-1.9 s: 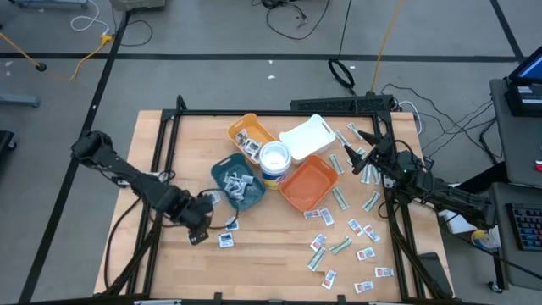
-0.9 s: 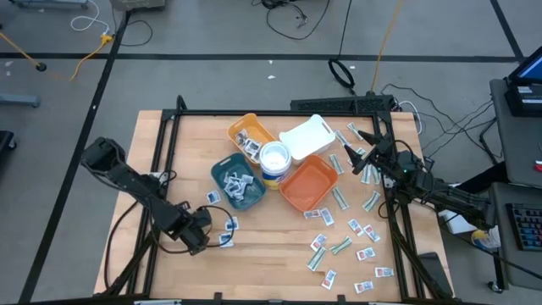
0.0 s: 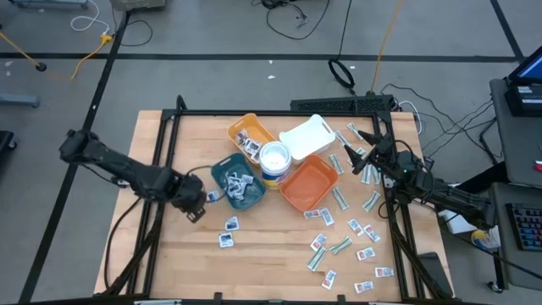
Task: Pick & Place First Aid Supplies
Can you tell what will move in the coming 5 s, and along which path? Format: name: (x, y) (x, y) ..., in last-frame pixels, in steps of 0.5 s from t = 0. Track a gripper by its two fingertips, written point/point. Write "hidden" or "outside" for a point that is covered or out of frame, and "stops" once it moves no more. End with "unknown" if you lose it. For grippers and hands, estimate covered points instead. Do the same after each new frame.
robot's left gripper: (190, 206)/(190, 206) (206, 185)/(206, 186) (230, 183)/(230, 183) (233, 183)/(238, 187) (231, 181)/(236, 194) (229, 202)/(229, 218) (220, 229)/(218, 245) (226, 237)/(223, 252) (225, 239)/(223, 251) (215, 241)/(215, 241) (206, 232)/(206, 232)

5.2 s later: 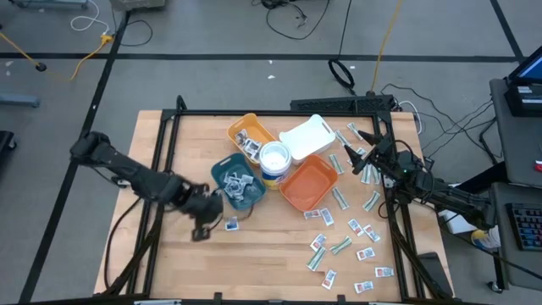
robot's left gripper: (213, 221)/(213, 221) (229, 178)/(229, 178) (236, 173)/(236, 173) (238, 175)/(240, 177) (236, 185)/(241, 197) (232, 209)/(232, 222) (230, 206)/(228, 223) (223, 220)/(220, 239) (233, 217)/(231, 235) (231, 223)/(230, 233) (227, 228)/(227, 228)

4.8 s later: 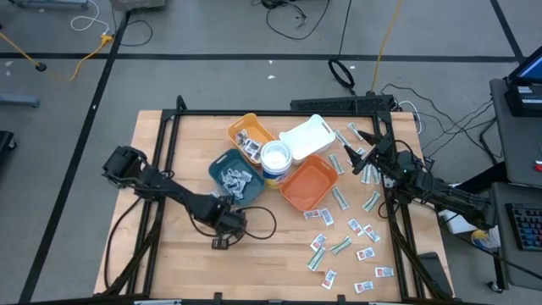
robot's left gripper: (230, 228)/(230, 229) (222, 221)/(222, 221) (227, 196)/(227, 196) (236, 172)/(236, 172) (237, 170)/(239, 174) (232, 164)/(239, 174) (219, 169)/(225, 178) (204, 183)/(210, 194) (206, 192)/(211, 201) (209, 193)/(214, 202) (207, 196)/(207, 197)

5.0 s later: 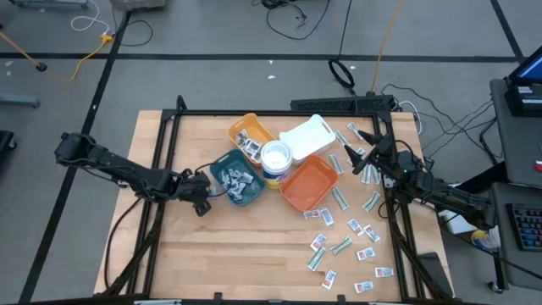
blue and white square packet: (211, 192) (207, 190) hidden hidden hidden (237, 180) stops
robot's left gripper: (207, 196)/(207, 197) (202, 191)/(202, 191) (213, 178)/(213, 178) (231, 169)/(231, 169) (235, 179)/(236, 180) (227, 148)/(240, 163) (207, 131)/(217, 143) (194, 128)/(204, 140) (187, 123)/(199, 133) stops

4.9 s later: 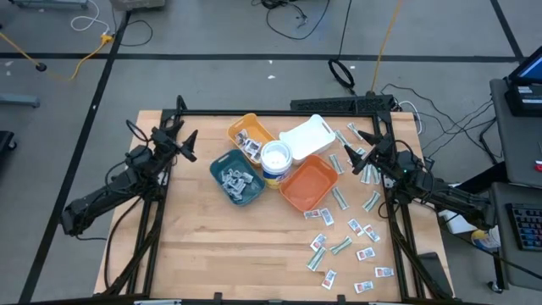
robot's right gripper: (347, 145)/(360, 133) (347, 145)/(360, 133) (347, 145)/(359, 133) (356, 135)/(372, 127) (349, 131)/(366, 129) (348, 131)/(367, 128) (354, 119)/(372, 120) (348, 118)/(366, 121) (347, 128)/(363, 130) (352, 128)/(359, 130) (360, 121)/(360, 121)

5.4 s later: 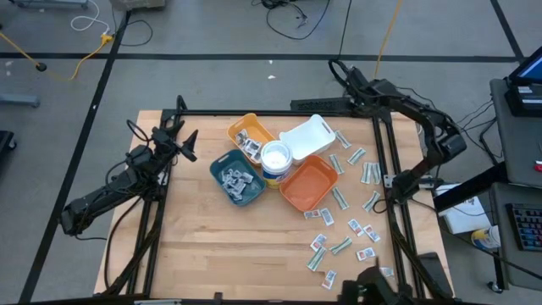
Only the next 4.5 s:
robot's right gripper: (353, 112)/(354, 112) (319, 117)/(319, 117) (308, 133)/(308, 133) (306, 138)/(311, 135) (317, 127)/(324, 123) (339, 120)/(346, 118) (343, 130)/(349, 128) (341, 138)/(346, 136) (344, 140)/(345, 140) (354, 129)/(354, 129)

